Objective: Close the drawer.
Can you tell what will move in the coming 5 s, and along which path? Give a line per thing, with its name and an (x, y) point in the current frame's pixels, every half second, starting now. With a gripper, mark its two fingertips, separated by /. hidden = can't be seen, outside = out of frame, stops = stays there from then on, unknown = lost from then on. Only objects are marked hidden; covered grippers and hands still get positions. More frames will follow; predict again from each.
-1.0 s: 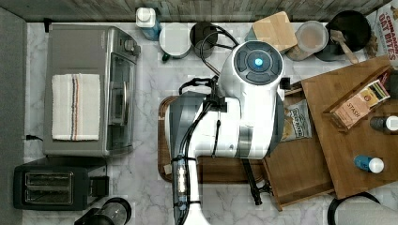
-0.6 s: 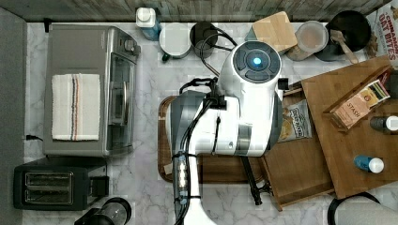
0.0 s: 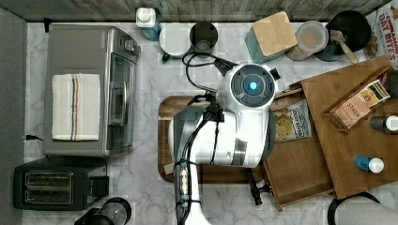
wooden drawer with black handle: (295, 147) (295, 147) (295, 147) (295, 147) (295, 147) (295, 147) (298, 145) (309, 142) (325, 137) (346, 131) (349, 130)
gripper: (229, 105)/(224, 103) (225, 124)/(220, 124) (221, 144)/(215, 144) (220, 157)/(215, 158) (221, 162)/(216, 164) (231, 165)/(227, 167) (245, 166)/(241, 168) (254, 159)/(250, 161) (271, 145)/(267, 148) (292, 134)/(289, 137) (294, 132)/(291, 135)

